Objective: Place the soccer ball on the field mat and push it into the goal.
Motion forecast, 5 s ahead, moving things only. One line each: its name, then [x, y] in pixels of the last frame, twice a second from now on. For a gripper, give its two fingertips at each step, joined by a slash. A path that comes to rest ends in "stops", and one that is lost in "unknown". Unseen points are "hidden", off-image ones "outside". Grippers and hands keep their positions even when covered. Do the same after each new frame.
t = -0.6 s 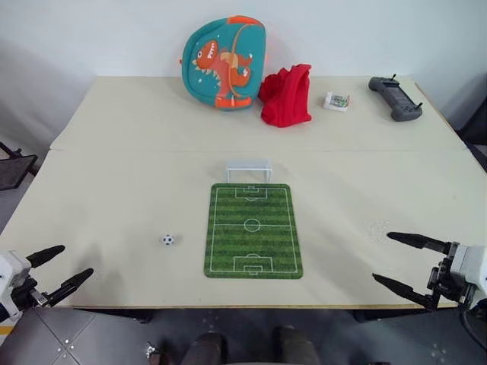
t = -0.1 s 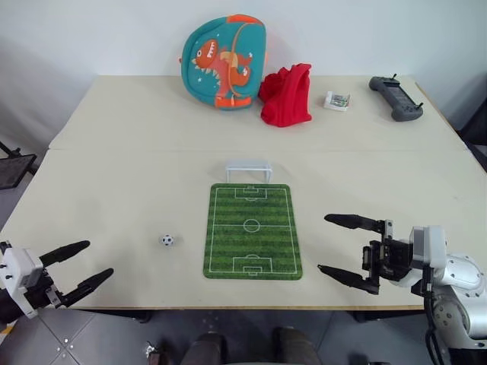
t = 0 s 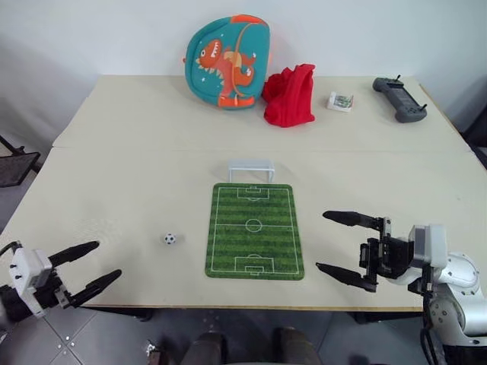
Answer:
small soccer ball: [168, 240] [168, 240] [171, 235] [208, 238] [250, 262] [251, 259] [252, 253] [251, 255] [253, 255] [253, 245] [254, 191]
left gripper: [100, 243]/[122, 271] [140, 235]/[154, 255] [176, 225]/[183, 238] [216, 231]/[219, 244] [259, 256]/[260, 272] [258, 251]/[261, 274] [255, 243]/[259, 273] [223, 241]/[228, 265] [237, 274]/[238, 281] [263, 252]/[265, 257] [263, 205]/[264, 210]
right gripper: [323, 214]/[316, 264] [330, 217]/[321, 263] [336, 220]/[325, 263] [339, 233]/[334, 279] [345, 249]/[346, 298] [344, 248]/[342, 297] [341, 249]/[339, 297] [344, 249]/[340, 296] [352, 249]/[346, 295] [359, 250]/[350, 294] [364, 223]/[342, 257]

